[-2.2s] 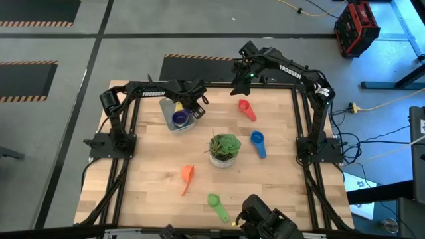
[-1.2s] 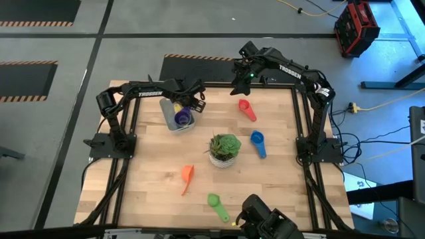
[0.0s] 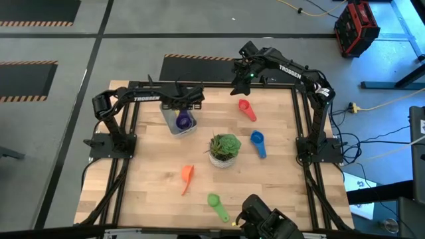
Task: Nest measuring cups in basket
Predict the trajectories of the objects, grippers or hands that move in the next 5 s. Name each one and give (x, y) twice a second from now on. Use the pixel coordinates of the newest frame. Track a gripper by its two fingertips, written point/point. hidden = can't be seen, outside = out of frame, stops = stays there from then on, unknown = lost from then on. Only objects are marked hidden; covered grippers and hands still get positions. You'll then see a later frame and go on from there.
robot's left gripper: (181, 105)/(186, 105) (175, 110)/(181, 109) (175, 111)/(181, 110) (175, 111)/(182, 111) (175, 107)/(182, 107) (178, 109)/(184, 112) (181, 131)/(186, 137) (181, 151)/(187, 155) (183, 178)/(189, 182) (182, 185)/(188, 189) (184, 185)/(190, 190)
robot's right gripper: (231, 95)/(231, 86) (230, 94)/(231, 85) (230, 94)/(231, 85) (230, 94)/(231, 85) (230, 93)/(231, 85) (241, 87)/(239, 77) (259, 95)/(247, 86) (258, 107)/(243, 97) (242, 112)/(230, 100) (230, 105)/(225, 91) (230, 105)/(224, 90)

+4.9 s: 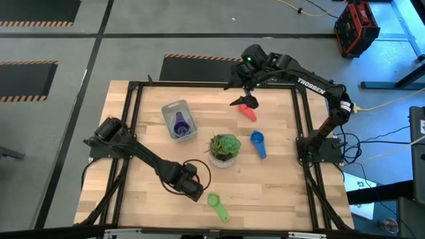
orange measuring cup: hidden hidden hidden hidden (197, 158) (194, 134) (194, 116) (196, 109) (199, 107) stops
robot's left gripper: (184, 185)/(190, 189) (184, 187)/(189, 191) (189, 186)/(189, 186) (190, 185)/(190, 185) (192, 170)/(192, 170) (188, 145)/(188, 145) (190, 123)/(190, 123) (191, 118)/(191, 118) (196, 117)/(196, 117) (197, 116)/(197, 116) (199, 115)/(199, 115)
robot's right gripper: (230, 105)/(224, 90) (230, 105)/(224, 90) (230, 105)/(225, 90) (230, 105)/(225, 90) (230, 105)/(225, 90) (228, 108)/(221, 93) (221, 112)/(214, 96) (212, 113)/(206, 96) (200, 109)/(198, 91) (203, 103)/(202, 90) (202, 100)/(202, 94)

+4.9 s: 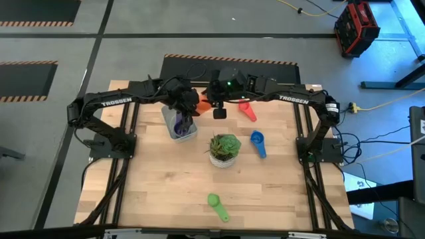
orange measuring cup: (201, 106) (201, 106) (201, 104) (201, 102) (201, 101) (202, 98) (204, 92) (205, 82) (203, 63) (199, 48) (195, 49)
robot's left gripper: (199, 115)/(199, 115) (199, 115)/(199, 115) (199, 115)/(199, 115) (201, 111)/(201, 112) (201, 110)/(201, 110) (201, 108)/(202, 109) (197, 98)/(200, 102) (183, 89)/(186, 93) (173, 78)/(177, 82) (179, 69)/(183, 72) (179, 73)/(183, 76)
robot's right gripper: (202, 100)/(202, 94) (202, 100)/(202, 94) (202, 100)/(202, 94) (202, 96)/(202, 90) (202, 93)/(202, 89) (204, 89)/(204, 88) (208, 81)/(209, 79) (213, 73)/(214, 72) (212, 55)/(214, 55) (212, 39)/(214, 38) (206, 43)/(207, 42)

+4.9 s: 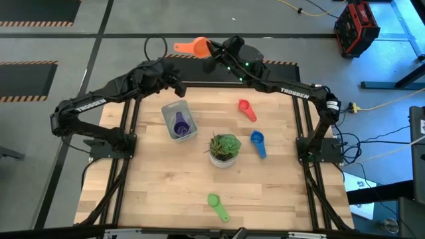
orange measuring cup: (195, 47) (194, 57) (192, 67) (191, 75) (188, 80) (187, 83) (187, 83) (187, 82) (187, 83) (186, 85) (186, 87)
robot's left gripper: (180, 70)/(184, 73) (165, 91)/(169, 94) (170, 110)/(174, 113) (182, 99)/(185, 101) (181, 89)/(184, 91) (183, 91)/(186, 93) (180, 86)/(183, 88) (179, 83)/(183, 86) (176, 82)/(180, 84) (175, 85)/(179, 88) (176, 89)/(179, 93)
robot's right gripper: (207, 41)/(209, 41) (197, 56)/(198, 55) (194, 77)/(195, 76) (200, 71)/(202, 70) (198, 74)/(199, 74) (196, 77)/(198, 77) (196, 78)/(198, 77) (196, 77)/(197, 77) (197, 76)/(198, 76) (196, 78)/(197, 77) (194, 80)/(195, 79)

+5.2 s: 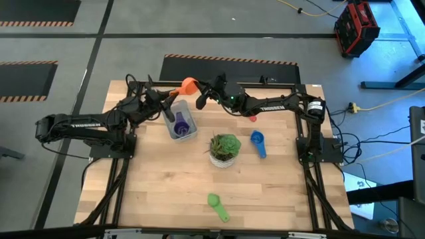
orange measuring cup: (186, 88) (185, 86) (183, 84) (183, 83) (186, 85) (191, 86) (198, 88) (199, 88) (193, 95) (181, 112) (181, 116)
robot's left gripper: (177, 90)/(179, 92) (178, 92)/(179, 92) (178, 92)/(178, 92) (178, 91)/(178, 91) (178, 91)/(178, 92) (183, 92)/(183, 92) (194, 88)/(194, 88) (189, 82)/(189, 82) (186, 86)/(186, 86) (177, 103)/(177, 103) (177, 107)/(177, 107)
robot's right gripper: (194, 80)/(195, 79) (194, 80)/(195, 78) (193, 81)/(195, 78) (192, 83)/(196, 78) (200, 82)/(204, 76) (232, 80)/(236, 74) (245, 97)/(248, 92) (243, 103)/(246, 97) stops

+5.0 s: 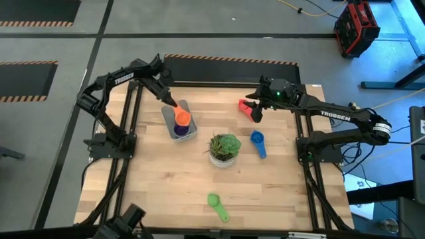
orange measuring cup: (181, 116) (180, 130) (179, 131) (179, 131) (183, 127) (183, 128) (183, 127) (183, 122) (179, 117) stops
robot's left gripper: (177, 107)/(177, 107) (178, 120)/(178, 120) (176, 120)/(176, 121) (175, 118)/(176, 121) (177, 114)/(179, 117) (177, 115)/(179, 118) (177, 113)/(179, 117) (178, 109)/(180, 113) (171, 103)/(175, 107) (174, 105)/(177, 110) (183, 112)/(185, 117)

